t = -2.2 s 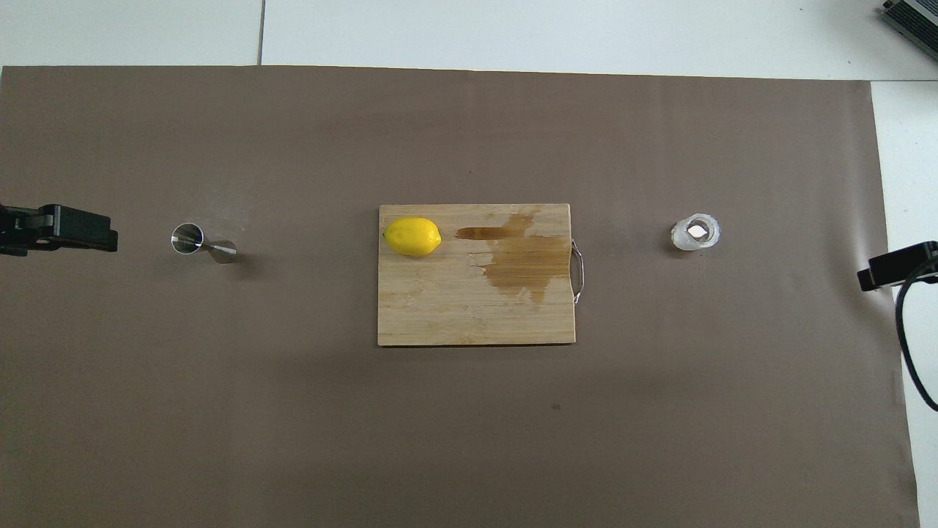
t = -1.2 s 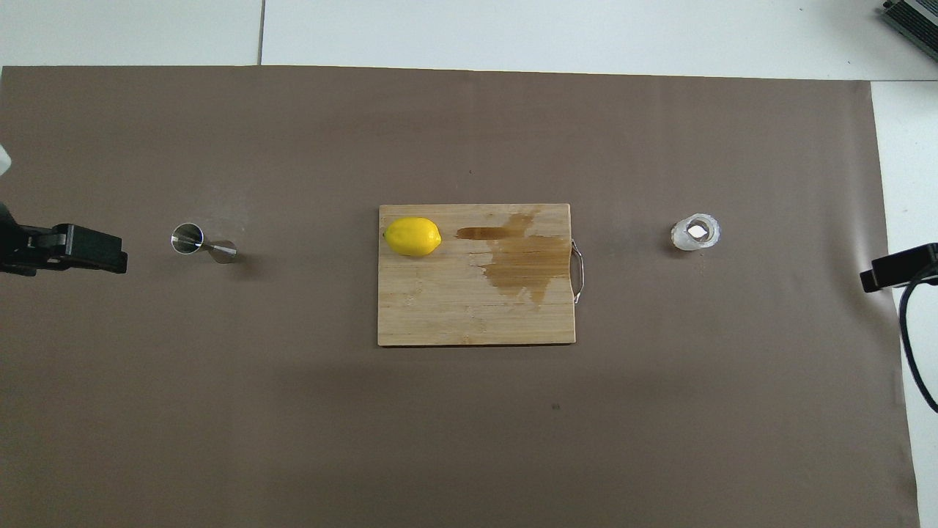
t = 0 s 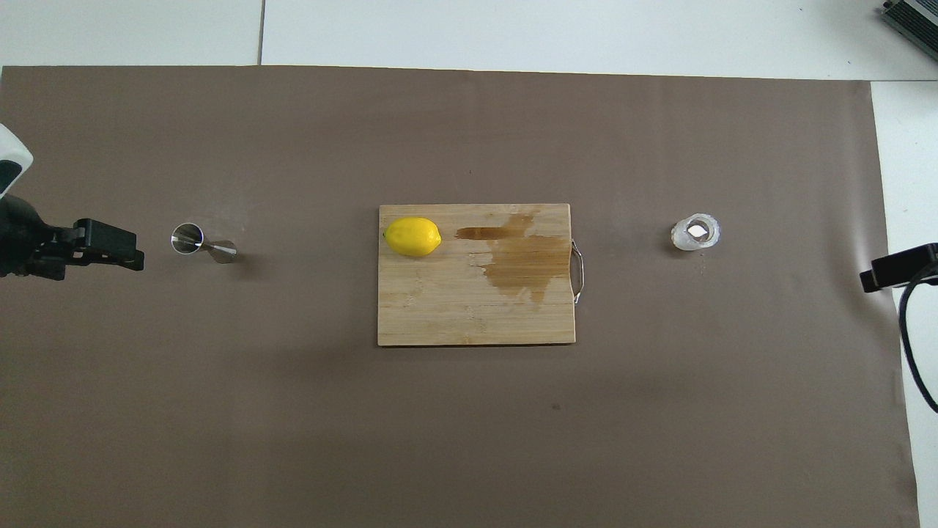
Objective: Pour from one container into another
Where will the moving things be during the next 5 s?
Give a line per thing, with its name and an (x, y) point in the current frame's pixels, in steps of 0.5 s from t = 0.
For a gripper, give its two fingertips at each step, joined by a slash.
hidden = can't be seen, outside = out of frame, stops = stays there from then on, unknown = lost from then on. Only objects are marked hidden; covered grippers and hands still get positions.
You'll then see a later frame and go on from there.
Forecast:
robot's left gripper: (135, 258)/(61, 268) (165, 198)/(109, 229) (166, 186)/(139, 241) (170, 193)/(165, 252) (169, 198)/(176, 253) (178, 204)/(188, 258) (180, 207)/(190, 261) (185, 213)/(194, 264) (193, 222)/(199, 261) stops

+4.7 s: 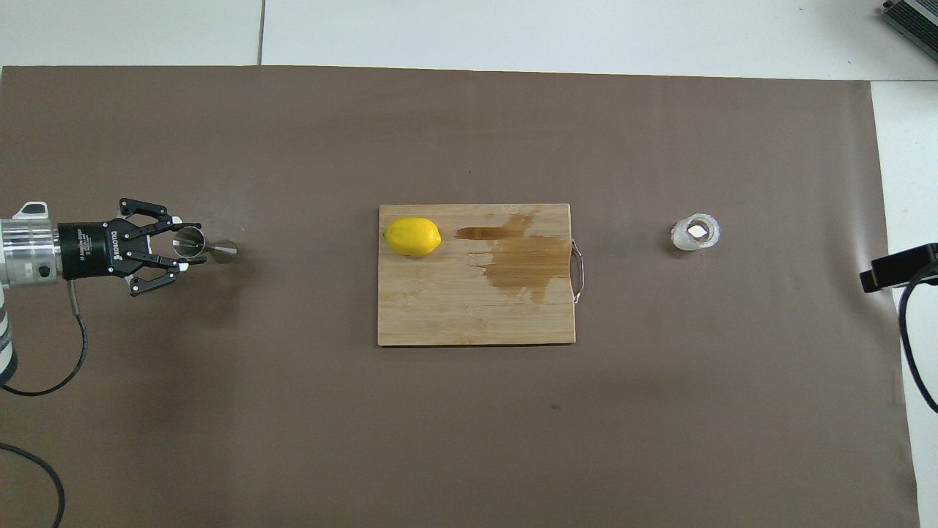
steel jigger: (204, 246) (208, 243) (243, 201) (340, 181) (449, 187) (486, 221) (505, 242) (512, 249) (515, 254) stops
robot's left gripper: (196, 227)/(201, 256) (201, 224)/(205, 253) (239, 179)/(244, 210) (335, 154)/(345, 185) (450, 166)/(468, 194) (486, 205)/(508, 229) (500, 229)/(521, 251) (504, 233)/(525, 255) (509, 238)/(529, 261) (503, 236)/(535, 270) (501, 231)/(540, 273)

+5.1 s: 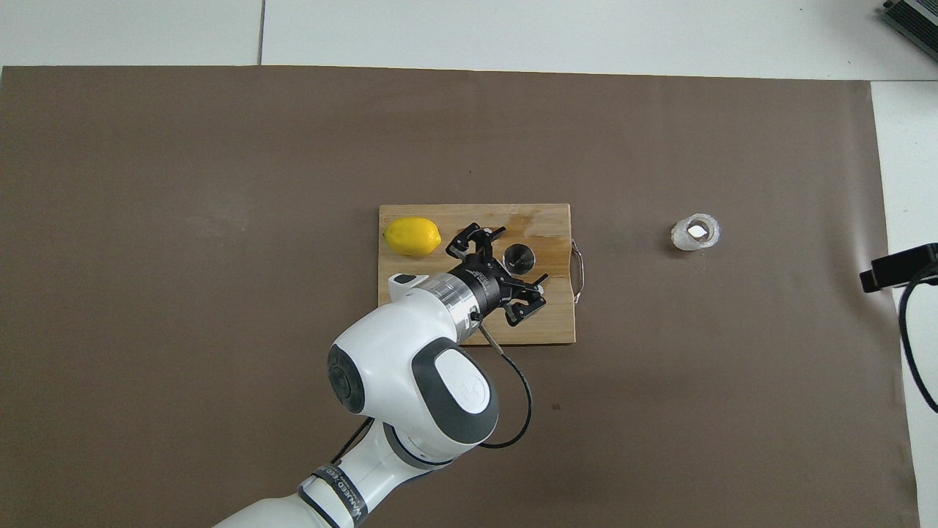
robot's left gripper: (503, 229)/(543, 272) (501, 210)/(539, 258) (480, 189)/(501, 247) (446, 194)/(442, 255) (380, 177)/(356, 234) (327, 196)/(273, 228) (235, 206)/(169, 223) (172, 214)/(98, 227) (152, 221)/(74, 233) (127, 233)/(45, 240) (115, 236)/(31, 244)
robot's right gripper: outside/(870, 281) outside/(869, 289) (936, 249)/(870, 283) (922, 222)/(882, 281) (826, 231)/(820, 289) (757, 221)/(753, 273) (716, 224)/(711, 270) (706, 213)/(699, 260) (693, 212)/(687, 258) (690, 208)/(684, 255) (683, 220)/(679, 245)

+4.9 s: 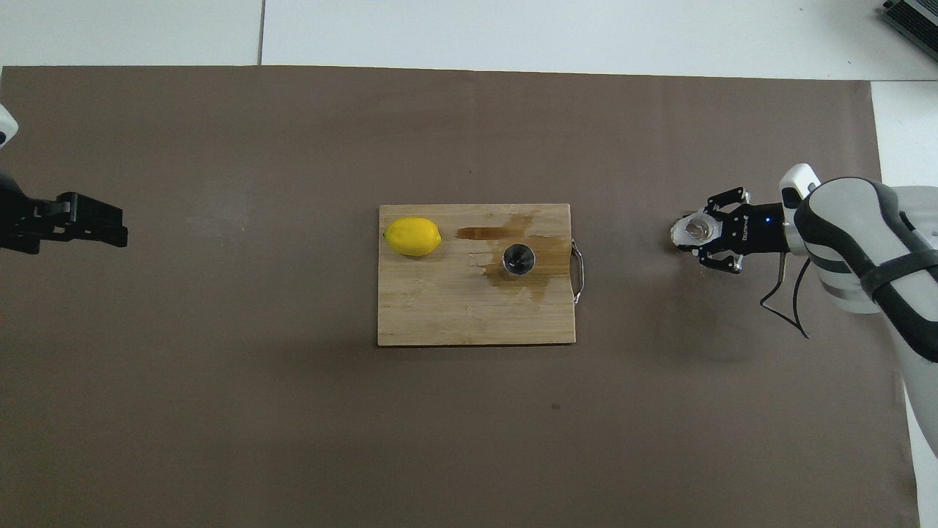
small clear glass: (695, 230) (687, 226) (644, 226) (597, 233) (553, 245) (542, 254) stops
robot's right gripper: (683, 220)/(679, 245) (675, 214)/(672, 240) (644, 211)/(640, 239) (591, 228)/(588, 258) (558, 236)/(554, 266) (551, 239)/(550, 270) (549, 244)/(550, 275) (553, 242)/(554, 273) stops

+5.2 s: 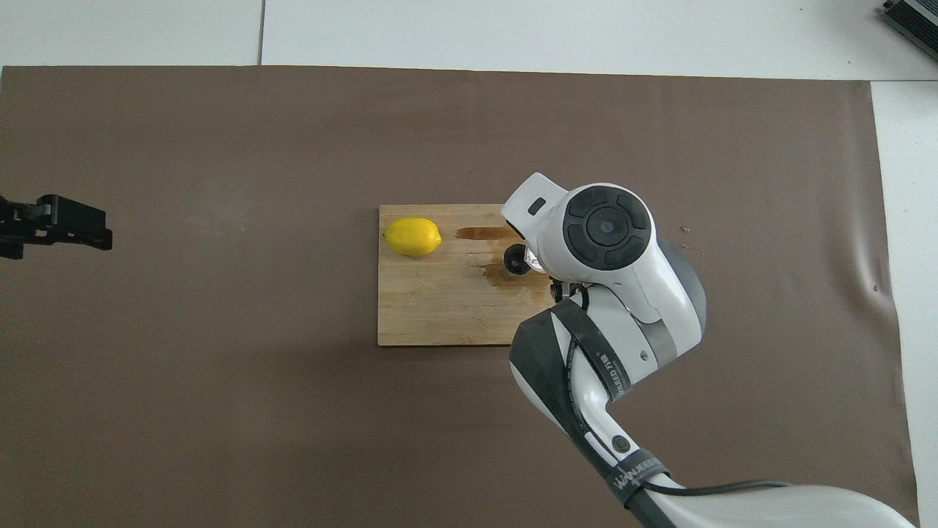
small clear glass: (541, 258) (544, 258) (550, 252) (544, 246) (558, 232) (598, 221) (663, 232) (699, 243) stops
robot's right gripper: (552, 236)/(554, 267) (555, 235)/(556, 266) (560, 231)/(561, 262) (552, 229)/(551, 261) (560, 221)/(555, 253) (595, 204)/(591, 235) (656, 223)/(656, 252) (682, 226)/(681, 254) (686, 230)/(684, 256) (691, 214)/(688, 263) (709, 213)/(700, 265)

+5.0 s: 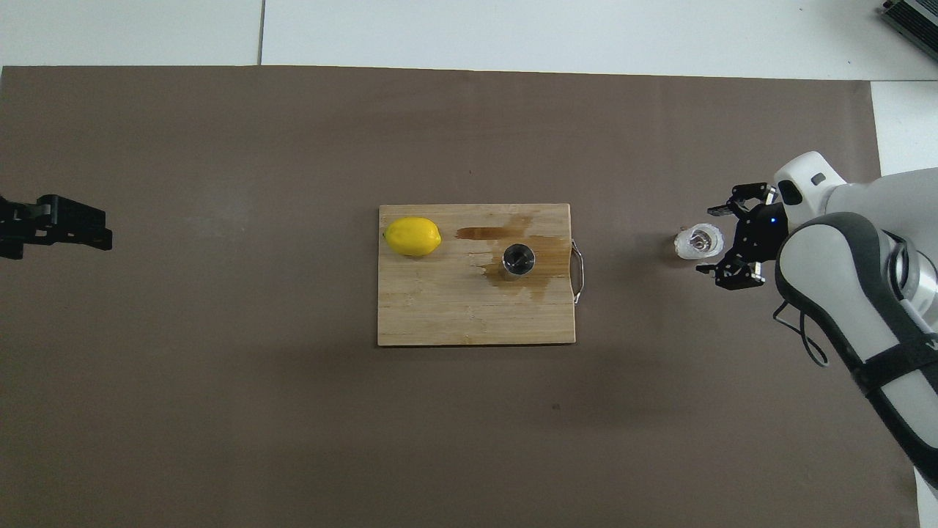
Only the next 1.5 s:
robot's right gripper: (711, 213)/(700, 266) (719, 230)/(689, 270) (743, 275)/(691, 290) (818, 273)/(750, 272)

